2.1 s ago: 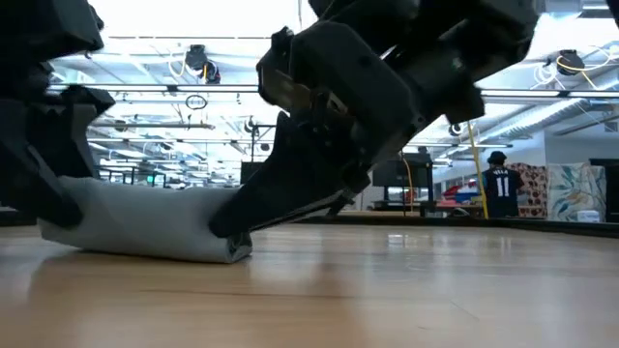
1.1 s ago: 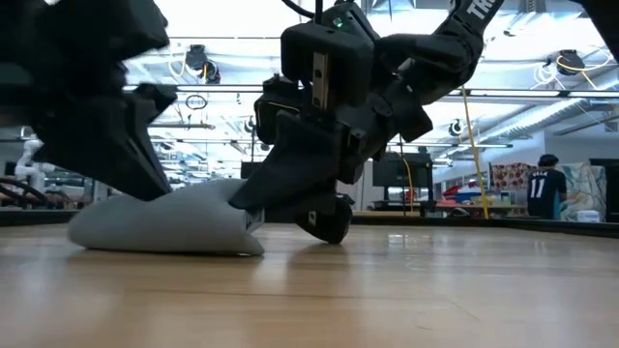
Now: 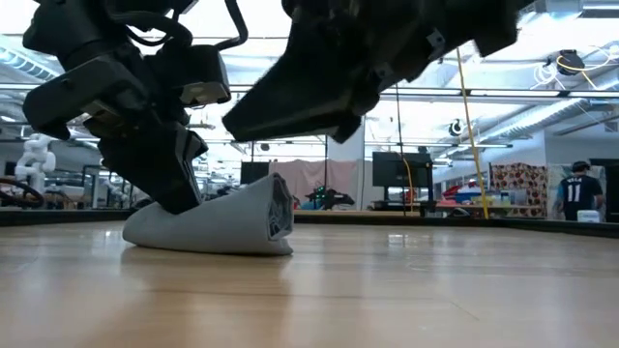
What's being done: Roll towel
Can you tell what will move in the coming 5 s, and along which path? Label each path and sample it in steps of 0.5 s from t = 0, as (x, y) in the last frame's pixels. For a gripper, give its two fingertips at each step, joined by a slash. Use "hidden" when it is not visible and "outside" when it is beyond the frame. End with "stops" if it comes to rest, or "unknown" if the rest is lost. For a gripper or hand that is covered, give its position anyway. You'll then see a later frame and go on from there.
rolled gray towel: (215, 221) (208, 225) stops
robot's left gripper: (197, 226)/(197, 226) (197, 226)/(197, 226) (184, 196)/(184, 196) (148, 219)/(147, 219) (147, 220)/(147, 220) (143, 216)/(143, 216) (151, 137)/(150, 137) (198, 25)/(198, 25) (214, 43)/(213, 43) (202, 97)/(202, 97) (185, 113)/(185, 113)
robot's right gripper: (224, 139)/(231, 148) (201, 195)/(202, 195) (220, 252)/(220, 252) (216, 229)/(216, 229) (215, 195)/(215, 195) (231, 239)/(231, 239) (225, 164)/(225, 164) (379, 58)/(379, 58) (500, 111)/(500, 111) (548, 139)/(548, 139) (529, 124)/(529, 124)

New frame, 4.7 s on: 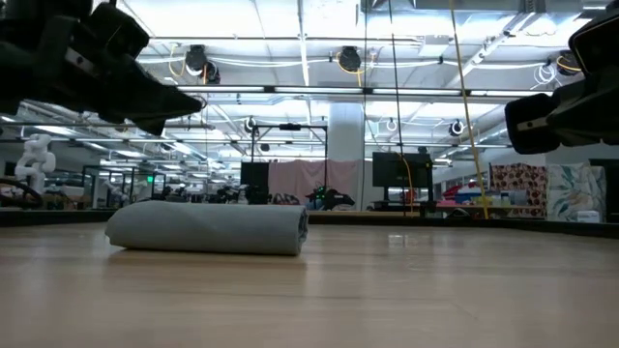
robot's left gripper: (198, 103)/(198, 103) (174, 104)/(174, 104) (155, 100)/(154, 100) (139, 80)/(139, 80) (149, 76)/(149, 76) (155, 86)/(155, 86) stops
robot's right gripper: (547, 135)/(547, 135) (518, 115)/(518, 115) (518, 100)/(518, 100) (519, 85)/(519, 85) (518, 80)/(518, 80) (519, 80)/(519, 80) (500, 84)/(500, 84) stops

